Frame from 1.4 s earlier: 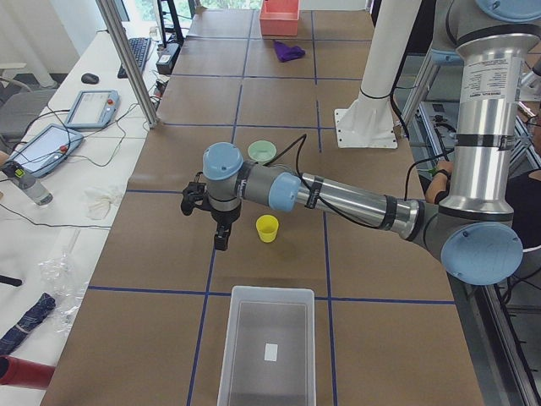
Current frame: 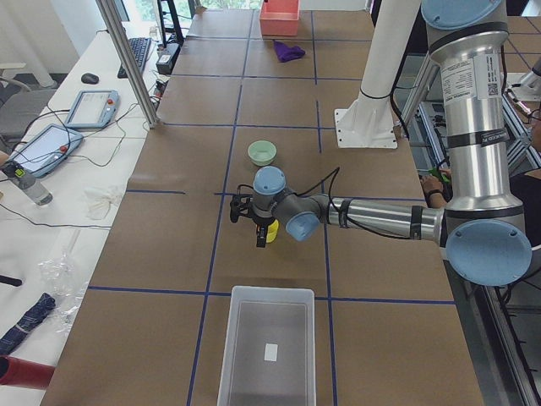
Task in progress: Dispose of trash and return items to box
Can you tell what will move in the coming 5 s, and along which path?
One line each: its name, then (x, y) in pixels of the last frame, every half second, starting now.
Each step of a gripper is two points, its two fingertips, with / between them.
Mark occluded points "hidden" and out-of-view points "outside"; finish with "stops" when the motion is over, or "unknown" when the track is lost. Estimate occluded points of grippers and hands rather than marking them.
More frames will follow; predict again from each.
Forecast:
yellow cup: (267, 228) (267, 228) (267, 226) (267, 223) (265, 221) (249, 222) (234, 223) (220, 225) (218, 234) (216, 243) (214, 253)
robot's left gripper: (260, 244)/(262, 221) (264, 245)/(266, 224) (265, 245)/(268, 229) (266, 236)/(266, 236) (266, 226)/(266, 226) (257, 224)/(257, 224) (235, 224)/(235, 223) (213, 231)/(213, 230) (207, 240)/(207, 239) (205, 244)/(206, 243) (206, 260)/(206, 259)
robot's right gripper: (267, 4)/outside (267, 5)/outside (267, 5)/(268, 0) (267, 5)/(268, 0) (265, 8)/(265, 3) (266, 13)/(266, 8) (267, 27)/(268, 22) (278, 43)/(277, 37) (285, 52)/(282, 46) (292, 56)/(287, 49) (292, 57)/(289, 53)

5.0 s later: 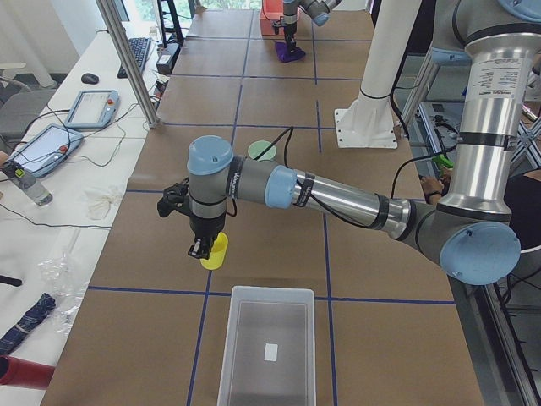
yellow cup: (214, 251) (220, 275) (229, 298) (249, 306) (263, 309) (273, 310) stops
purple cloth: (288, 52) (286, 50) (283, 48) (278, 37) (274, 25) (270, 16) (268, 11) (266, 9) (263, 8) (262, 6) (266, 5)
robot's left gripper: (206, 258)/(206, 258) (210, 279)/(210, 278) (222, 307)/(223, 306) (257, 321)/(257, 320) (270, 322)/(271, 321) (271, 322)/(271, 321) (271, 322)/(271, 321) (271, 321)/(272, 320) (264, 320)/(267, 307) (247, 300)/(258, 272) (229, 247)/(239, 221)
robot's right gripper: (292, 57)/(289, 52) (290, 54)/(289, 54) (284, 44)/(284, 43) (279, 24)/(279, 23) (275, 14)/(275, 13) (273, 7)/(273, 7) (271, 0)/(271, 0) outside outside outside outside

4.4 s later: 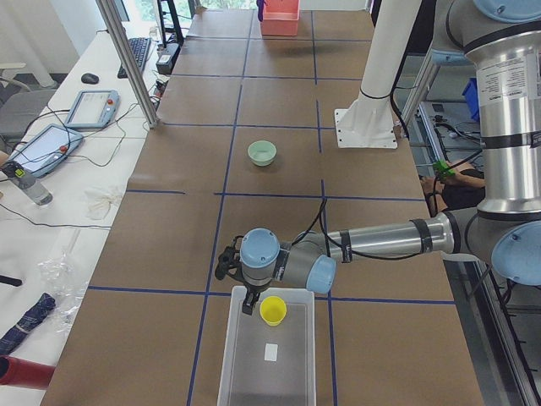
light green bowl: (262, 153) hidden hidden hidden hidden (262, 153) (262, 153) (262, 153) (263, 153) (257, 143) (244, 149)
purple cloth: (261, 7) (266, 5) (270, 4) (274, 10) (278, 16) stops
robot's left gripper: (250, 305)/(261, 278) (232, 257)/(242, 230) (229, 210)/(235, 186) (241, 195)/(244, 172) (251, 179)/(251, 158) (261, 167)/(259, 147) (265, 169)/(263, 151) (267, 173)/(265, 157) (266, 168)/(266, 164) (263, 158)/(263, 158) (245, 148)/(245, 147)
robot's right gripper: outside outside outside outside outside outside (268, 6)/outside stops

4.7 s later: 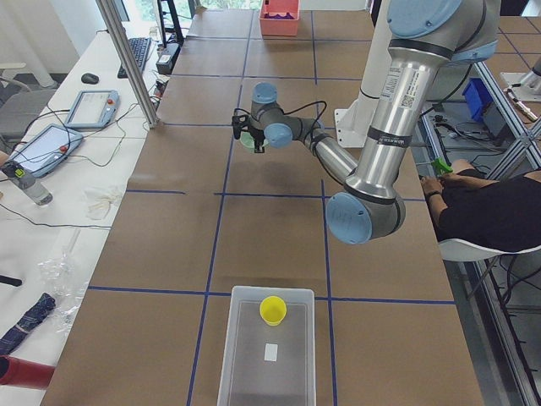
light green bowl: (254, 138) (237, 156) (221, 175) (218, 213) (228, 272) (239, 329) (253, 349) (267, 369) (273, 378) stops
robot's left gripper: (256, 152)/(256, 152) (238, 150)/(238, 150) (219, 176)/(219, 176) (201, 229)/(201, 228) (201, 301)/(201, 300) (231, 348)/(231, 346) (264, 380)/(264, 379) (263, 388)/(265, 376) (233, 376)/(241, 339) (225, 324)/(229, 290) (227, 286)/(231, 255)

